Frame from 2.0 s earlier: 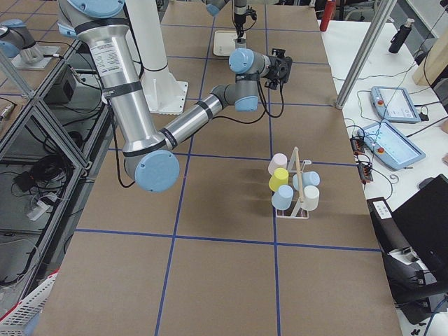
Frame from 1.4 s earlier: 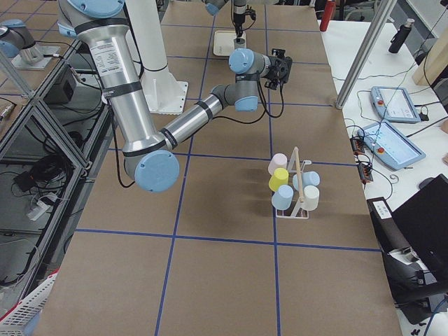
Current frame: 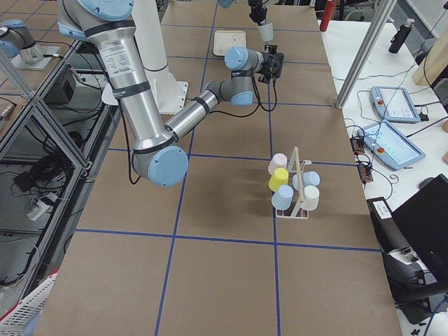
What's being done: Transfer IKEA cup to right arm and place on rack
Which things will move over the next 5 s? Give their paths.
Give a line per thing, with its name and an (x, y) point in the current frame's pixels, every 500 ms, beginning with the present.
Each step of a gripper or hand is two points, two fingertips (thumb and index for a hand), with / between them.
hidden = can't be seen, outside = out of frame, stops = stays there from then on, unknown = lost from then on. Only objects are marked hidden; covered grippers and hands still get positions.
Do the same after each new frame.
light grey cup: (266, 32) (266, 28) (265, 23) (265, 20) (266, 25) (267, 30) (267, 32) (267, 34) stops
robot's left gripper: (263, 30)/(264, 29) (263, 29)/(263, 29) (257, 27)/(258, 27) (261, 27)/(261, 26) (260, 31)/(261, 30) (258, 35)/(259, 34) (259, 37)/(259, 36) stops
robot's right gripper: (277, 53)/(272, 74) (271, 40)/(266, 60) (273, 28)/(266, 47) (273, 26)/(265, 45) (271, 26)/(263, 45) stops

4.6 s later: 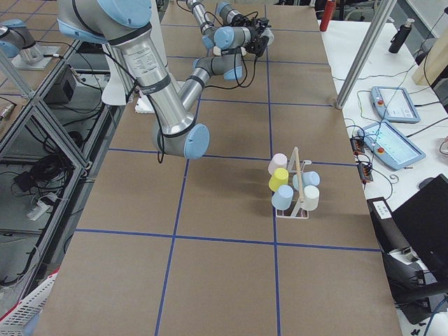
light grey cup: (267, 36) (267, 37) (268, 37) (273, 44) (286, 61) (299, 79) (309, 95) (317, 115) (325, 135) (328, 149) (322, 151)
robot's left gripper: (258, 40)/(258, 39) (258, 40)/(258, 39) (255, 43)/(259, 36) (252, 46)/(261, 29) (253, 49)/(260, 33) (257, 51)/(260, 41) (256, 40)/(259, 39) (257, 25)/(259, 29) stops
robot's right gripper: (269, 27)/(262, 45) (269, 27)/(262, 45) (269, 30)/(264, 43) (274, 31)/(268, 45) (288, 49)/(285, 64) (301, 74)/(300, 89) (320, 101)/(320, 113) (335, 121)/(336, 132) (337, 137)/(339, 147) (331, 146)/(333, 157) (320, 150)/(322, 160)

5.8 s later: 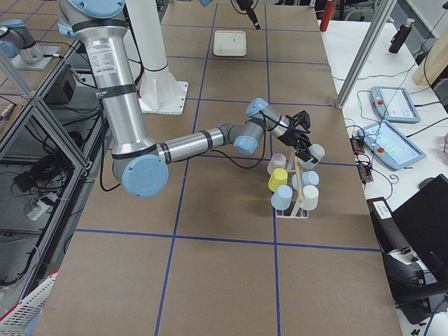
light grey cup: (312, 155) (312, 155) (313, 155) (316, 157) (318, 158) (317, 158) (315, 159) (313, 160) (312, 161) (310, 165) (310, 165)
human hand: outside outside outside outside outside (374, 116)/(373, 111) (388, 115)/(386, 109) (413, 113)/(411, 107) (433, 111)/(430, 105) outside outside
robot's right gripper: (314, 152)/(316, 162) (313, 151)/(315, 161) (316, 151)/(317, 161) (319, 151)/(321, 161) (320, 154)/(322, 163) (319, 154)/(321, 164) (317, 154)/(319, 164) (316, 155)/(317, 164) (313, 153)/(316, 165) (314, 151)/(316, 164) (321, 141)/(324, 154)

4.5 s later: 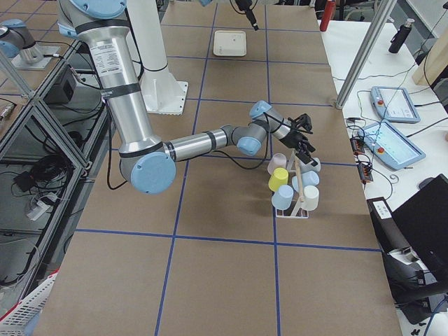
robot's left gripper: (255, 26)/(257, 30) (255, 26)/(257, 30) (257, 22)/(260, 27) (268, 4)/(268, 13) outside outside outside outside stops
robot's right gripper: (314, 151)/(316, 164) (320, 142)/(323, 155) (334, 137)/(340, 151) (332, 152)/(341, 169) (316, 168)/(326, 189) (295, 185)/(303, 209) (275, 203)/(283, 227) (261, 214)/(266, 239) (255, 208)/(257, 233) (254, 210)/(256, 235) (257, 215)/(259, 241)

